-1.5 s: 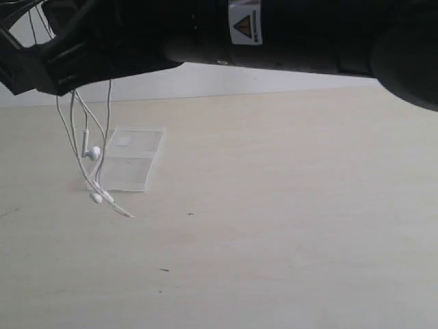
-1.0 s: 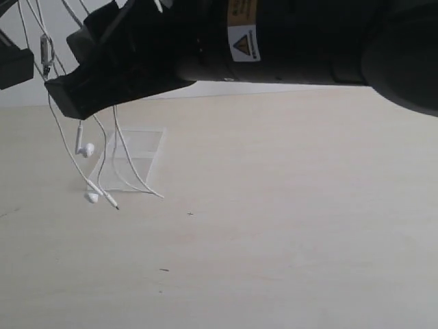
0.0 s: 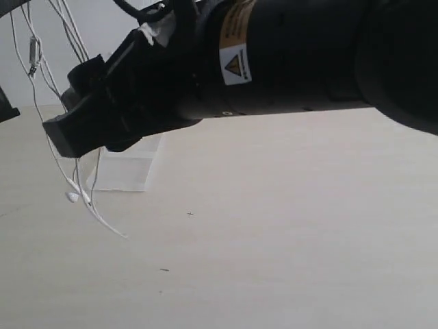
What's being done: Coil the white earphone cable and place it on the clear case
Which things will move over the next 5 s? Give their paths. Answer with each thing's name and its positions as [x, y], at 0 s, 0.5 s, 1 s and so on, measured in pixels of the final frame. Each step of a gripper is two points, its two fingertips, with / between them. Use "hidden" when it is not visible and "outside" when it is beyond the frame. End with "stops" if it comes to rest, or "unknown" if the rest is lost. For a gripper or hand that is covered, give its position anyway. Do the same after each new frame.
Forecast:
white earphone cable: [64, 110] [61, 114] [59, 118] [61, 119] [65, 119] [67, 120] [68, 117] [69, 114] stops
robot's right gripper: [72, 107]/[136, 75] [105, 191]/[153, 156] [81, 128]/[135, 99] [50, 120]/[124, 71] [100, 149]/[169, 109] [53, 110]/[133, 72] [13, 135]/[91, 94] outside/[72, 99] [18, 127]/[82, 96] [21, 119]/[75, 92] [32, 131]/[72, 110]

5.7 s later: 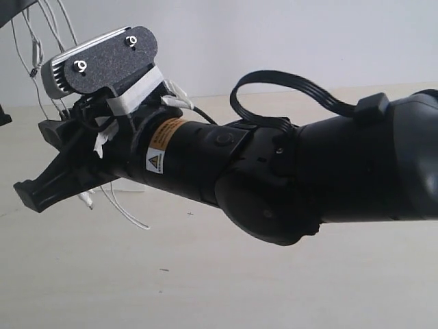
white earphone cable: [74, 113] [83, 99] [77, 101] [77, 99] [80, 105] [90, 116] [103, 134] [112, 147] [121, 160] [119, 165] [100, 157]
robot's left gripper: outside outside [22, 12]/[23, 14] [8, 2]/[9, 3] [18, 55]/[19, 56] [42, 92]/[43, 93] [42, 132]/[68, 162] [34, 195]/[66, 250] outside outside/[5, 125] outside/[30, 119]
robot's right gripper: [44, 132]/[63, 121] [76, 115]/[81, 113] [83, 118]/[88, 116] [86, 117]/[91, 115] [87, 116]/[92, 114] [94, 106]/[99, 104] [107, 105]/[112, 102] [113, 110]/[117, 107] [136, 120]/[139, 116] [122, 121]/[124, 116] [54, 131]/[56, 125]

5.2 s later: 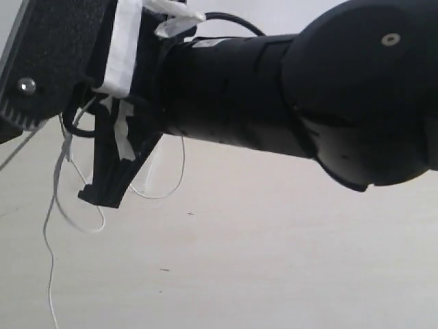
white earphone cable: [92, 154] [106, 125] [119, 95] [131, 71] [137, 71] [133, 75] [126, 77] [132, 78] [111, 75] [106, 81] [98, 88]
robot's left gripper: outside/[27, 120] outside/[11, 196] outside/[17, 203] [4, 163]/[28, 200] [39, 175]/[58, 214] [116, 159]/[142, 188] [130, 183]/[161, 227] [133, 173]/[163, 218] [155, 186]/[169, 205] [108, 169]/[109, 169] [73, 143]/[74, 143]
robot's right gripper: [70, 89]/[72, 84] [109, 8]/[113, 4] outside outside outside outside outside outside outside outside outside

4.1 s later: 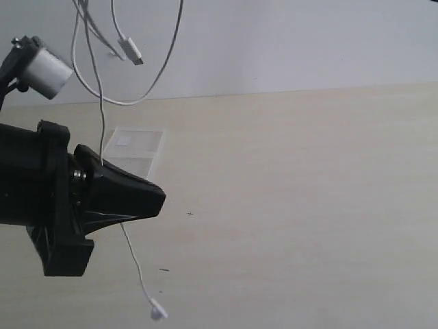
white earphone cable: [113, 75] [104, 83] [96, 90] [79, 122] [66, 148] [68, 142] [68, 138] [67, 134] [62, 123] [68, 120] [78, 99]
robot's left gripper: [157, 195]/[159, 199] [96, 160]/[96, 160] [60, 124]/[60, 125] outside [6, 0]/[7, 1] outside outside outside outside outside/[7, 97] outside
robot's right gripper: outside outside outside [42, 39]/[47, 36] [21, 99]/[26, 96] [1, 90]/[5, 88] outside/[19, 77] [3, 85]/[28, 71] [8, 66]/[11, 64] [18, 58]/[21, 56] [17, 59]/[20, 57]

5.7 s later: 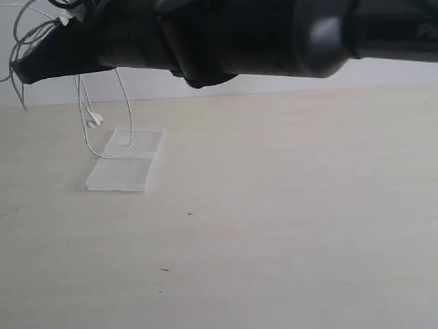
white earphone cable: [70, 72] [96, 106] [100, 125] [99, 129] [101, 141] [109, 152] [120, 160] [123, 163] [125, 165] [128, 167] [130, 167]
robot's right gripper: [57, 38]/[59, 37] [97, 78]/[99, 78] [100, 92]/[101, 92] [104, 114]/[105, 113] [106, 128]/[107, 128] [116, 150]/[117, 150] [123, 161]/[127, 160] [114, 167]/[136, 159] [104, 161]/[138, 148] [120, 175]/[152, 157] [118, 162]/[150, 144]

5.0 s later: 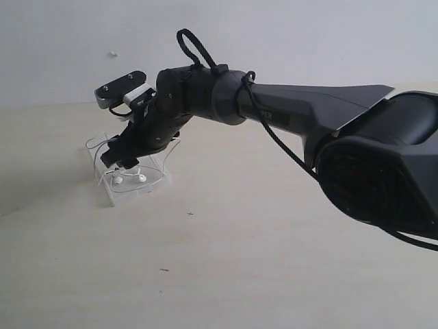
robot's left gripper: outside [35, 112]/[66, 142] [84, 123]/[107, 156] [81, 125]/[99, 150] [72, 118]/[96, 150] [76, 124]/[100, 155] [82, 121]/[105, 151] [86, 127]/[108, 157] [102, 138]/[102, 139] [99, 129]/[99, 130] [90, 136]/[91, 137]
robot's right gripper: [118, 162]/[150, 144] [119, 163]/[150, 145] [119, 163]/[151, 145] [120, 163]/[152, 145] [120, 162]/[151, 144] [119, 161]/[151, 143] [119, 161]/[151, 143] [121, 164]/[152, 146] [120, 164]/[152, 145] [120, 164]/[152, 145] [115, 152]/[148, 135]

